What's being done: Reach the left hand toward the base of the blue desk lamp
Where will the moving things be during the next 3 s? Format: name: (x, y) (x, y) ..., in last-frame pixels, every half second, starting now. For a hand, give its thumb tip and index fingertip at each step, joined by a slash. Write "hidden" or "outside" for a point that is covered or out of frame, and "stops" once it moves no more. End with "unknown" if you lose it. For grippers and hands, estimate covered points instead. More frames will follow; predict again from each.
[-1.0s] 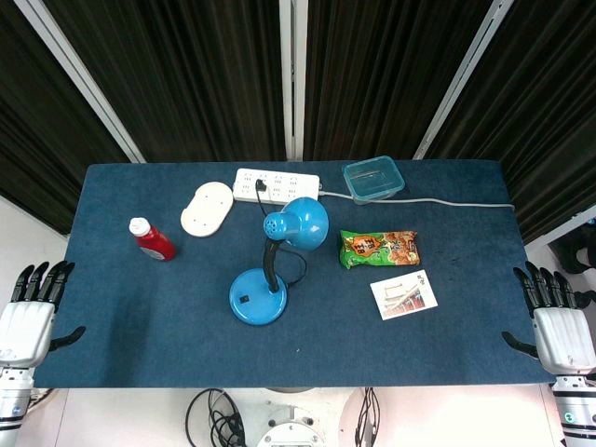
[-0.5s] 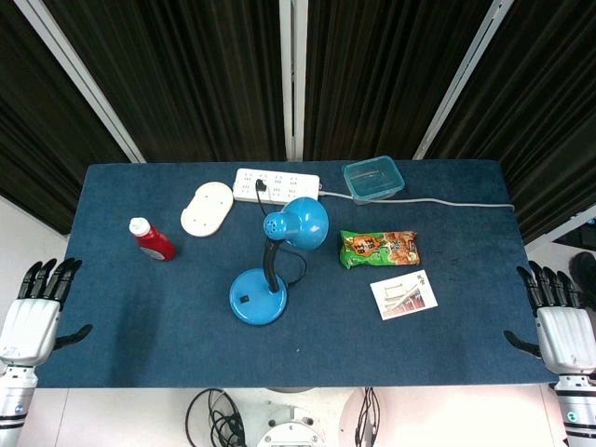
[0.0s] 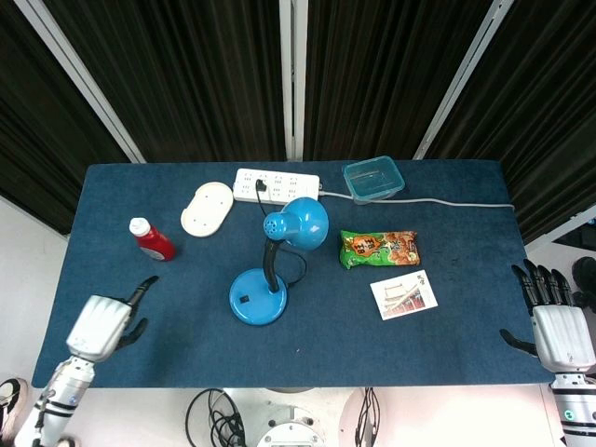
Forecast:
left robot hand: (145, 320)/(156, 277) (205, 328)/(226, 291) (212, 327)/(237, 293) (216, 329)/(247, 298) (216, 329)/(246, 299) (185, 320)/(205, 282) (143, 305)/(143, 254)
right robot hand: (501, 331)/(513, 266) (507, 332)/(520, 267) (508, 330)/(521, 265) (509, 330)/(524, 266) stops

